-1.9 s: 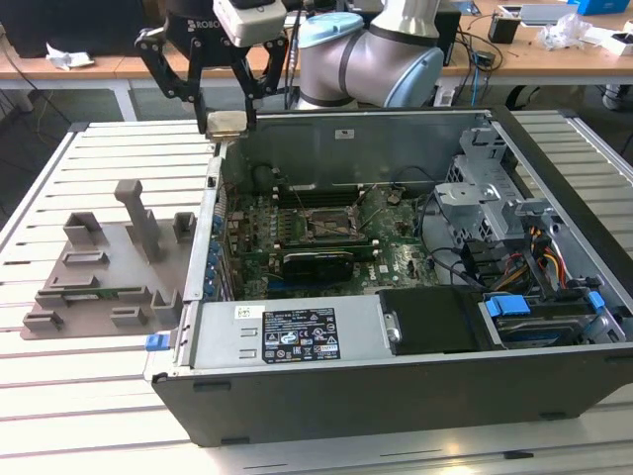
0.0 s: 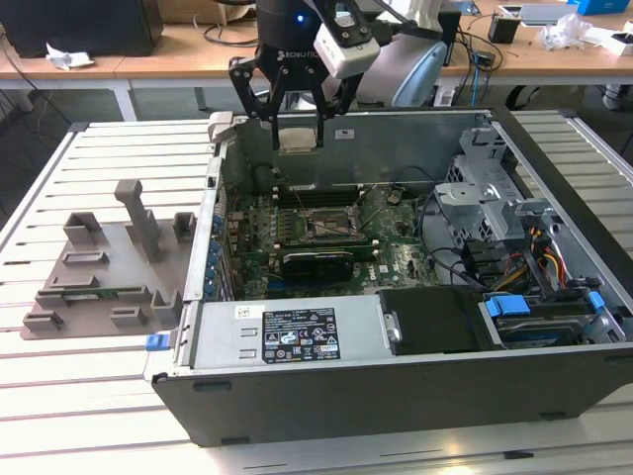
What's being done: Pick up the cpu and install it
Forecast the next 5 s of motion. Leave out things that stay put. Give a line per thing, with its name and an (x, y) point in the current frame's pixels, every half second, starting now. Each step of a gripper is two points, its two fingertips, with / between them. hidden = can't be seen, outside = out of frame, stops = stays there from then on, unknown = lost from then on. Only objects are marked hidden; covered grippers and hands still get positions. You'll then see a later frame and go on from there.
silver square CPU: (298, 141) (304, 143) (311, 145) (317, 148) (320, 150) (321, 152) (323, 155) (325, 157) (327, 160) (329, 163) (331, 166)
gripper: (323, 146)/(287, 147) (330, 149)/(293, 150) (335, 151)/(299, 152) (341, 153)/(305, 154) (342, 155)/(307, 156) (344, 158)/(309, 159) (344, 160)/(310, 161) (345, 161)/(312, 162) (346, 162)/(314, 163) (350, 164)/(318, 165) (352, 168)/(321, 169)

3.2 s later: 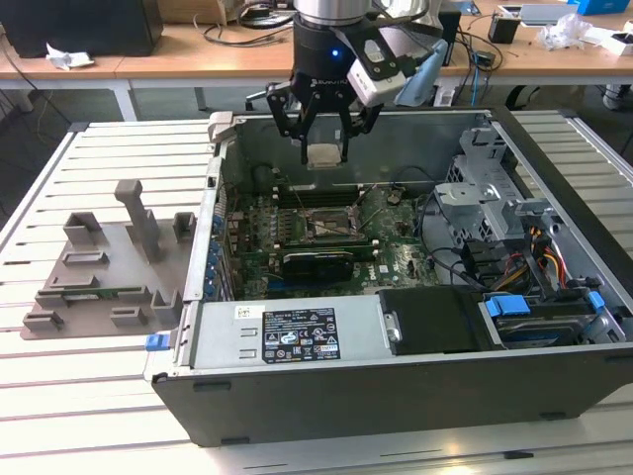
silver square CPU: (323, 155) (325, 158) (327, 161) (329, 164) (332, 167) (334, 170) (336, 172) stops
gripper: (345, 160)/(311, 162) (346, 161)/(313, 162) (347, 163)/(315, 164) (351, 165)/(319, 166) (352, 170)/(321, 171) (353, 177)/(322, 178) (357, 179)/(326, 180) stops

